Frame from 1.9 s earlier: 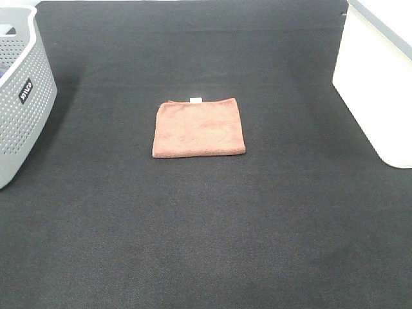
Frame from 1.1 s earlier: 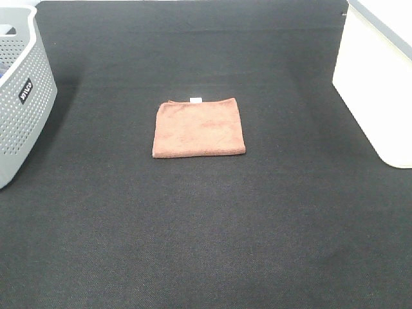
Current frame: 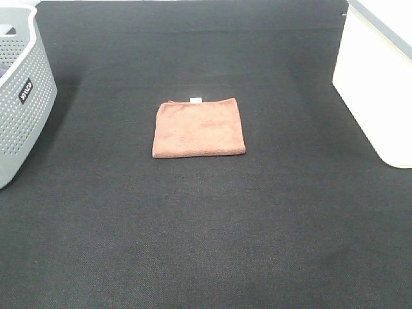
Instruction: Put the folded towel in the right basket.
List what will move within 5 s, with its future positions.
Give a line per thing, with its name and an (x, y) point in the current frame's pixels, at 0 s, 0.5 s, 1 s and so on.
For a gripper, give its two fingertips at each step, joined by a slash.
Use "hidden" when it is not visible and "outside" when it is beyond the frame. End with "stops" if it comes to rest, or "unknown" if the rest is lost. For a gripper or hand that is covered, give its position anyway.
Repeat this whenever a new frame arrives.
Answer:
black robot gripper: outside outside outside outside outside outside (344, 14)/(397, 17) (256, 65)/(297, 76) (231, 96)/(264, 109) (222, 112)/(253, 123) (216, 118)/(244, 125)

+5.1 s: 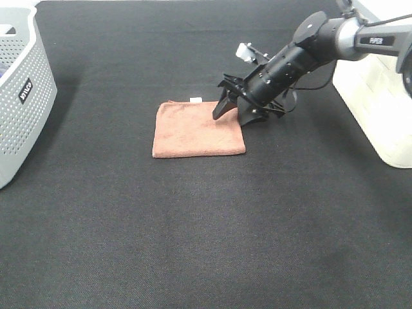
folded orange towel: (198, 129) (195, 129) (221, 103) (251, 75) (298, 36) (345, 7) hidden hidden hidden hidden hidden
black robot gripper: (214, 118)/(241, 125) (217, 120)/(222, 123) (230, 77)/(234, 80) (243, 33)/(247, 37) outside outside outside outside outside outside outside

